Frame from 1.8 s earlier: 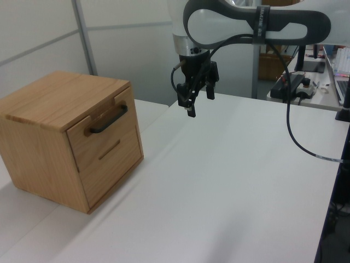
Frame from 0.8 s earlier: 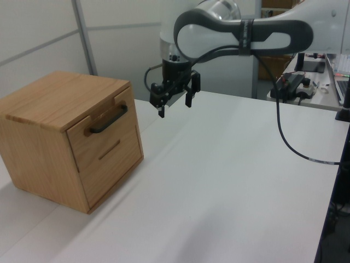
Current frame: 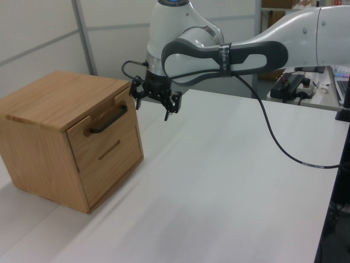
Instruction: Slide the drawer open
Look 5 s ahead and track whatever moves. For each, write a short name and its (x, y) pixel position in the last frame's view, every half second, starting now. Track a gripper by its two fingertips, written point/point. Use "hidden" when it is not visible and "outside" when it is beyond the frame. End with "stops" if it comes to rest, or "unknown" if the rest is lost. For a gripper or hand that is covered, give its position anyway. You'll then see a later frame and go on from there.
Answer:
wooden drawer with black handle: (91, 128) (91, 128) (91, 128) (92, 128) (96, 129) (104, 131) (116, 133) (128, 134) (138, 136) (145, 138) (147, 139)
gripper: (166, 119)/(140, 108) (141, 124)/(117, 110) (128, 127)/(109, 115) (123, 126)/(114, 120) (121, 125)/(119, 124) (133, 127)/(131, 126) (151, 130)/(149, 129) (170, 131)/(168, 130) (185, 132)/(183, 131) (193, 135)/(190, 134) (208, 126)/(189, 121)

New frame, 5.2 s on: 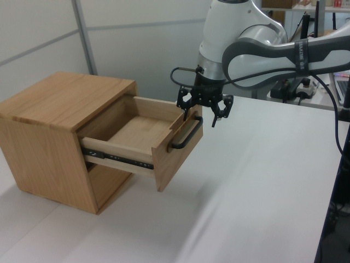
gripper: (211, 125)/(187, 119) (222, 117)/(193, 121) (233, 109)/(219, 125) (237, 102)/(225, 117) (233, 103)/(220, 118) (230, 98)/(218, 113) (233, 100)/(221, 115) (231, 98)/(219, 114) (229, 98)/(216, 114) stops

